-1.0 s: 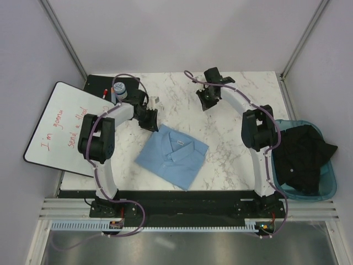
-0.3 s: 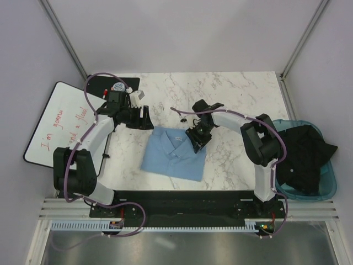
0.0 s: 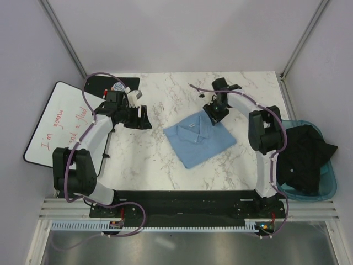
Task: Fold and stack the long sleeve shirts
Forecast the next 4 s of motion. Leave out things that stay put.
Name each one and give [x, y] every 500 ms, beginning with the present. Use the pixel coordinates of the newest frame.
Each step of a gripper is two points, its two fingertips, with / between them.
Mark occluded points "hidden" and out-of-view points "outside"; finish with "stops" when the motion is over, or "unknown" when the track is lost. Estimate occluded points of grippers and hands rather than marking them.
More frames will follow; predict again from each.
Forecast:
folded light blue shirt: [200, 138] [200, 140] [206, 121] [240, 100] [259, 96] [262, 96] stops
robot's left gripper: [140, 125]/[151, 127] [138, 124]/[151, 126] [138, 123]/[151, 125] [134, 125]/[148, 126] [133, 126]/[147, 126] [133, 126]/[147, 126] [132, 125]/[146, 126] [129, 108]/[144, 111] [130, 128]/[144, 133]
robot's right gripper: [212, 125]/[218, 121] [202, 144]/[211, 130] [198, 133]/[210, 124] [235, 103]/[250, 101] [249, 102]/[264, 100] [251, 104]/[265, 99] [253, 105]/[268, 99] [257, 66]/[275, 61] [215, 143]/[226, 134]

